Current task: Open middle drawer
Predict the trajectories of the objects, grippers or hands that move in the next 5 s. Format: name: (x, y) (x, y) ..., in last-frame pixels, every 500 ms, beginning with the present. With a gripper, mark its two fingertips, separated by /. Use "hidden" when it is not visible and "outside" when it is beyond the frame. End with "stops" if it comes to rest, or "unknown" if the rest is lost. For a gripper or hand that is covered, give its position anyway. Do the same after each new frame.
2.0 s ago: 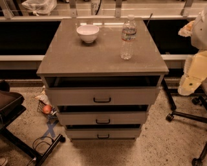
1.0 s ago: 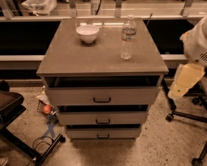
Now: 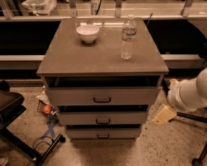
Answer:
robot gripper: (170, 80)/(154, 122) (164, 86)/(142, 121) (160, 95)/(144, 133) (155, 106)/(145, 146) (147, 110)/(140, 149) (145, 111)/(139, 149) (140, 112)/(137, 148) (135, 110)/(133, 145) (131, 109)/(130, 141) (128, 109)/(127, 137) (124, 108)/(124, 134)

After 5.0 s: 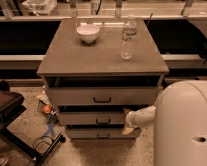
robot gripper: (124, 108)/(124, 134) (123, 110)/(123, 125) (123, 112)/(123, 123) (123, 113)/(123, 122) (123, 113)/(123, 122) (123, 113)/(123, 122) (123, 113)/(123, 122) (123, 113)/(123, 123) (123, 113)/(122, 127) (123, 111)/(123, 132) (124, 107)/(124, 138)

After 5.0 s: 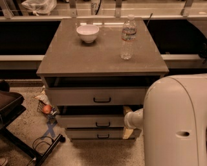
grey drawer with black handle: (103, 118) (103, 118) (103, 120) (103, 123) (103, 124) (103, 125) (103, 125) (103, 127) (103, 128) (103, 130) (103, 132)
robot gripper: (124, 107)/(124, 138) (123, 111)/(123, 134) (124, 117)/(124, 131) (125, 122)/(125, 131) (125, 123)/(125, 132) (126, 125)/(126, 134) (127, 127)/(127, 136) (128, 130)/(128, 139) (128, 133)/(129, 142) (129, 137)/(129, 146) (129, 143)/(130, 151)

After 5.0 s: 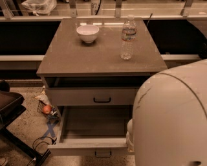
robot gripper: (129, 143)/(130, 151) (130, 144)/(130, 152) (129, 142)/(131, 155) (127, 135)/(133, 162) (127, 126)/(136, 162) (130, 122)/(137, 154) (134, 121)/(138, 138) (134, 127)/(135, 133) (133, 130)/(134, 135) (132, 133)/(133, 137) (131, 137)/(132, 141)

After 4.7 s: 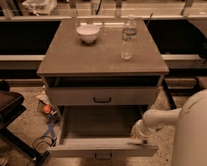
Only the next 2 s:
grey drawer with black handle: (103, 133) (103, 134) (103, 135) (103, 138) (103, 141)
robot gripper: (132, 134)/(133, 137) (130, 139)/(131, 143) (129, 144)/(130, 148) (130, 149)/(131, 154) (130, 154)/(132, 159)

